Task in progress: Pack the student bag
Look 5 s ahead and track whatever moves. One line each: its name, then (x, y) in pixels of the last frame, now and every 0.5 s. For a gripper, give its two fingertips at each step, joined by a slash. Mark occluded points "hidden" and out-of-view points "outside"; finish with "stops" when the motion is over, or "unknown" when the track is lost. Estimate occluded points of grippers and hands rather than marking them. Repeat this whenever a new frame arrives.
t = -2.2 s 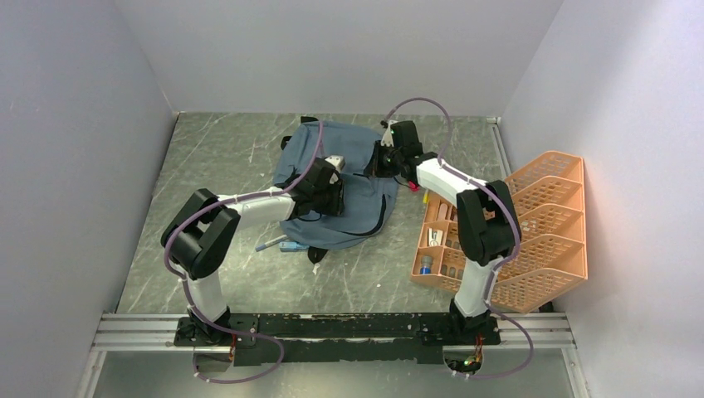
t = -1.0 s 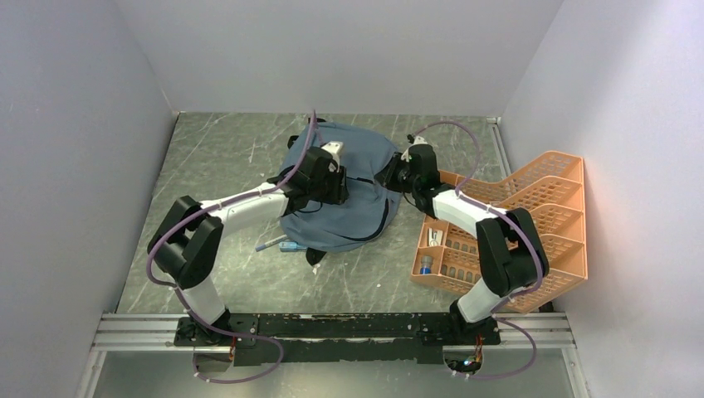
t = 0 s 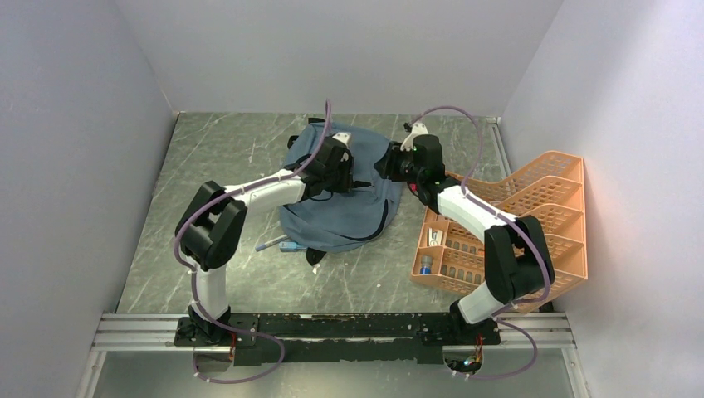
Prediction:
robot's left gripper: (344, 184)/(354, 186) (343, 186)/(352, 188) (342, 188)/(351, 189) (341, 188)/(348, 189) (341, 188)/(347, 189) (341, 188)/(347, 189) (351, 171)/(363, 171) (357, 178)/(370, 173) (361, 183)/(372, 178) (368, 180)/(369, 179) (369, 177)/(369, 177)
robot's right gripper: (376, 165)/(385, 165) (359, 174)/(369, 169) (357, 181)/(364, 174) (360, 185)/(366, 178) (366, 178)/(367, 178) (370, 178)/(371, 178) (380, 176)/(388, 177) (385, 183)/(393, 185) stops

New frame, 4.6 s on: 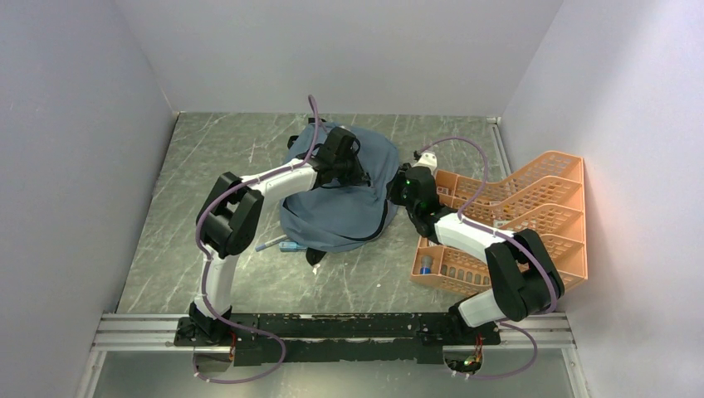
robot's right gripper: (389, 184)/(397, 186) (387, 183)/(398, 186) (385, 184)/(397, 188) (386, 185)/(398, 189) (387, 186)/(399, 190) (388, 186)/(400, 190) (388, 186)/(399, 191) (381, 185)/(393, 189) (371, 180)/(383, 186) (369, 172)/(379, 179) (374, 178)/(374, 178)

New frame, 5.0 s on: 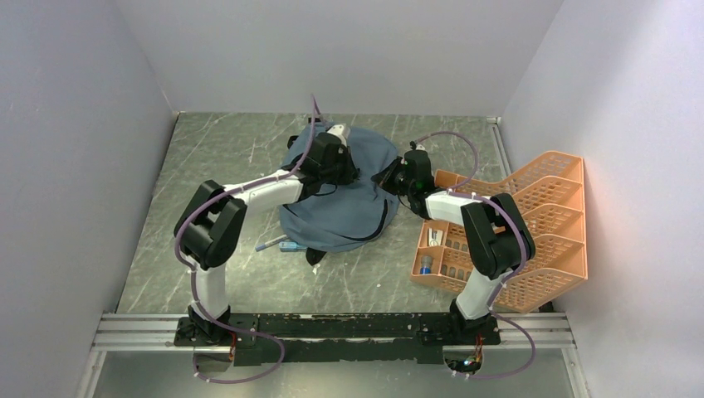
blue-grey backpack: (339, 186) (339, 186) (339, 186) (339, 186) (339, 186) (339, 186) (341, 174) (343, 161) (329, 158) (316, 156) (316, 156)
robot's left gripper: (359, 175)/(359, 175) (326, 163)/(326, 163) (301, 158)/(301, 158) (289, 158)/(302, 156) (273, 202)/(296, 192) (297, 236)/(321, 221) (316, 222)/(320, 220) (311, 164)/(311, 164) (271, 153)/(272, 153) (243, 164)/(264, 161) (243, 191)/(265, 183)
robot's right gripper: (374, 178)/(374, 178) (375, 178)/(375, 178) (375, 177)/(376, 177) (377, 169)/(382, 171) (380, 169)/(391, 172) (384, 173)/(395, 176) (386, 174)/(398, 177) (388, 172)/(400, 175) (388, 175)/(400, 178) (386, 174)/(400, 177) (371, 147)/(389, 149)

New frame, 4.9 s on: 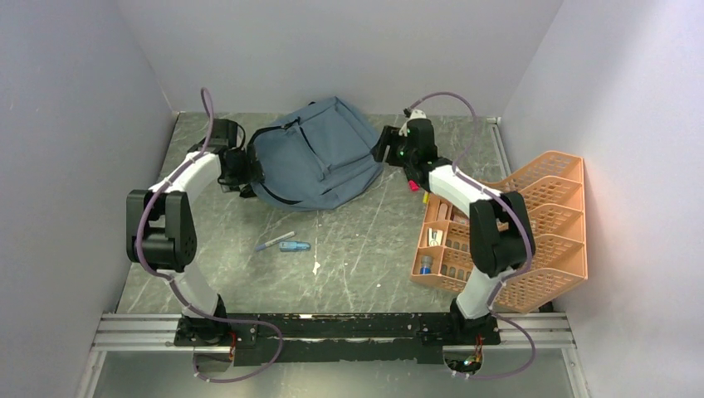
black highlighter with pink cap: (410, 177) (410, 177) (410, 177) (410, 177) (410, 177) (410, 177) (410, 177) (410, 177) (410, 177) (404, 156) (314, 166)
robot's left gripper: (242, 189)/(264, 181) (252, 194)/(266, 188) (255, 183)/(262, 180) (248, 166)/(257, 163) (236, 159)/(251, 154) (247, 169)/(262, 166) (250, 185)/(265, 182) (249, 186)/(264, 184) (249, 186)/(264, 183) (259, 182)/(275, 175) (272, 158)/(290, 150)
robot's right gripper: (373, 150)/(391, 153) (360, 139)/(374, 139) (364, 153)/(364, 153) (365, 171)/(365, 171) (382, 150)/(393, 151) (400, 154)/(417, 157) (403, 173)/(422, 174) (402, 175)/(421, 175) (408, 182)/(416, 182) (405, 160)/(413, 161) (311, 174)/(318, 171)

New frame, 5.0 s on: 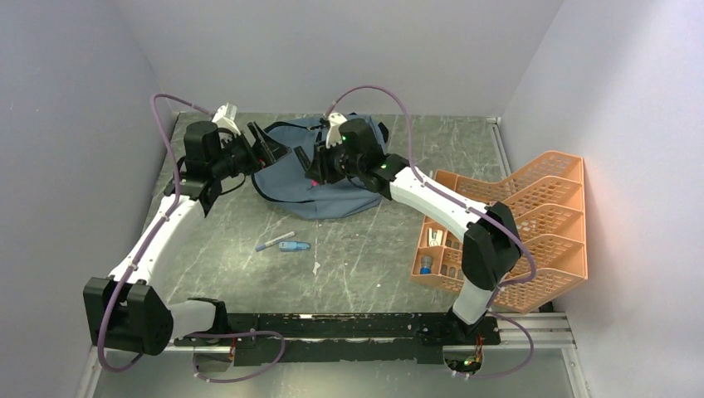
black highlighter with pink cap: (306, 167) (294, 172) (286, 174) (267, 175) (261, 182) (257, 186) (256, 186) (256, 186) (265, 182) (283, 157) (306, 156)
robot's left gripper: (272, 158)/(290, 150) (286, 162)/(295, 157) (291, 160)/(292, 159) (259, 163)/(261, 163) (256, 171)/(258, 170) (256, 172)/(257, 171) (255, 173)/(257, 172) (254, 172)/(256, 172) (263, 168)/(265, 167) (277, 143)/(278, 143) (308, 146)/(309, 145)
robot's right gripper: (308, 174)/(315, 171) (291, 175)/(297, 173) (290, 176)/(303, 171) (312, 150)/(331, 148) (325, 151)/(343, 148) (319, 148)/(338, 143) (317, 154)/(336, 148) (330, 152)/(332, 151) (329, 144)/(329, 144) stops

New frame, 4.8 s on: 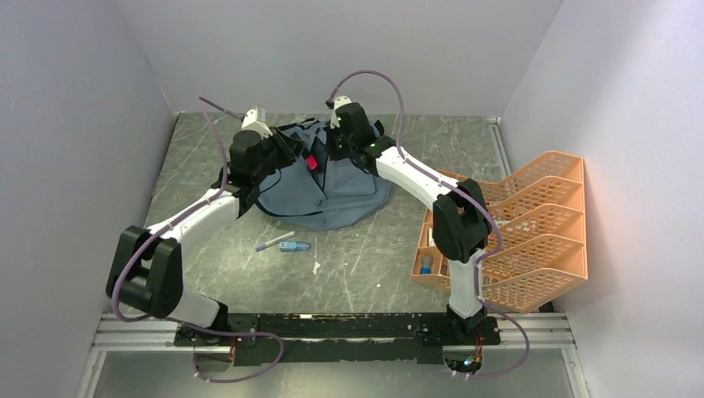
robot's left gripper: (303, 144)/(305, 143) (315, 153)/(316, 153) (328, 158)/(337, 156) (316, 162)/(332, 159) (283, 189)/(299, 185) (271, 227)/(286, 223) (274, 251)/(294, 243) (283, 254)/(301, 243) (282, 252)/(300, 241) (285, 249)/(294, 245) (291, 237)/(299, 235)

